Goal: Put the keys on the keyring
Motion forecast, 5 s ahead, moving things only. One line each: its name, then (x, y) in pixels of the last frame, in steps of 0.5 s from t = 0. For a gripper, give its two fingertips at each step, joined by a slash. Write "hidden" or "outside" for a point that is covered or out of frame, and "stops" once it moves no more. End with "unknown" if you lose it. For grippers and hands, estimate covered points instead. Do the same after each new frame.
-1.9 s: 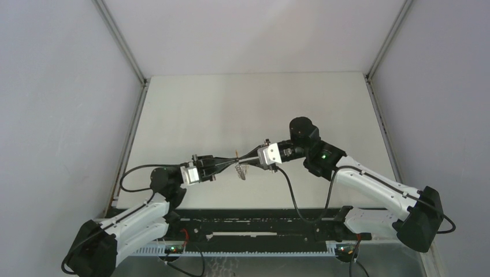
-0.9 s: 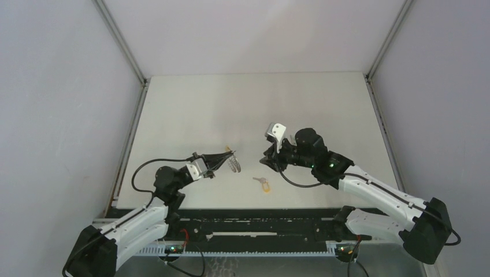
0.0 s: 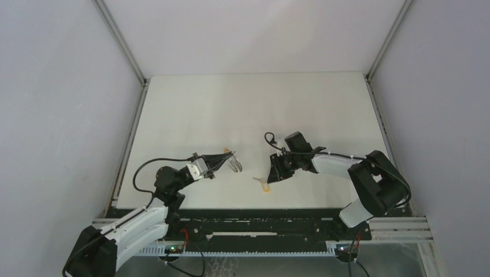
large metal keyring with clips: (234, 161) (234, 161) (234, 161) (234, 160) (236, 165) (238, 170) stops
robot's left gripper: (232, 152)/(232, 152) (232, 152)/(232, 152) (233, 153)/(233, 153) (233, 152)/(233, 152) (236, 159)/(236, 159) (239, 164)/(239, 164) stops
robot's right gripper: (268, 180)/(271, 179) (266, 179)/(268, 179) (266, 181)/(267, 181) (268, 181)/(268, 181) (263, 170)/(263, 169) (259, 163)/(259, 162) (252, 164)/(252, 163) (247, 164)/(247, 163) stops

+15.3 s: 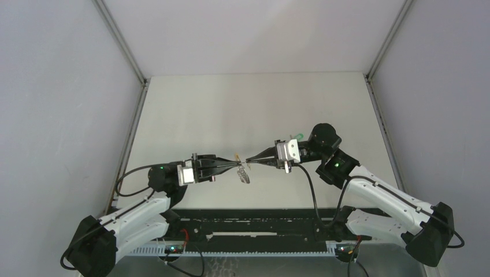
large metal keyring with clips: (243, 169) (242, 170) (241, 170) (241, 169) (237, 163) (232, 161) (228, 158) stops
key with yellow tag: (248, 164) (247, 165) (248, 165) (249, 161) (256, 162) (264, 172) (261, 169) stops
robot's left gripper: (240, 163)/(240, 163) (240, 163)/(240, 163) (240, 163)/(240, 163) (240, 162)/(240, 162) (237, 156)/(237, 156) (231, 152)/(231, 152) (227, 149)/(227, 149) stops
robot's right gripper: (246, 161)/(246, 160) (245, 162)/(245, 161) (245, 162)/(245, 161) (246, 160)/(246, 159) (255, 159)/(255, 158) (258, 168)/(258, 168) (253, 161)/(254, 161) (251, 161)/(254, 157) (255, 153)/(259, 150) (255, 160)/(258, 158) (255, 162)/(258, 161)

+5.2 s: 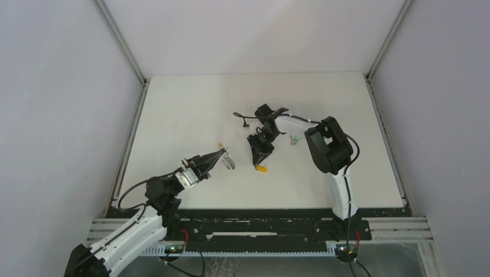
large metal keyring with clips: (227, 157) (227, 157) (227, 157) (227, 158) (230, 159) (235, 158) (237, 158) (239, 159) stops
key with yellow tag: (261, 168) (261, 168) (261, 169) (259, 165) (256, 155) (255, 149) (252, 148) (249, 148) (248, 153) stops
robot's left gripper: (225, 149)/(225, 149) (225, 149)/(225, 149) (225, 149)/(225, 149) (226, 149)/(226, 149) (230, 153)/(230, 153) (232, 147)/(232, 147) (235, 148)/(235, 148) (238, 149)/(238, 149) (239, 152)/(239, 152) stops
robot's right gripper: (255, 163)/(257, 162) (255, 163)/(257, 163) (254, 165)/(256, 164) (257, 167)/(257, 167) (254, 148)/(255, 148) (253, 141)/(253, 141) (250, 138)/(250, 137) (248, 145)/(248, 144) (247, 150)/(246, 150) stops

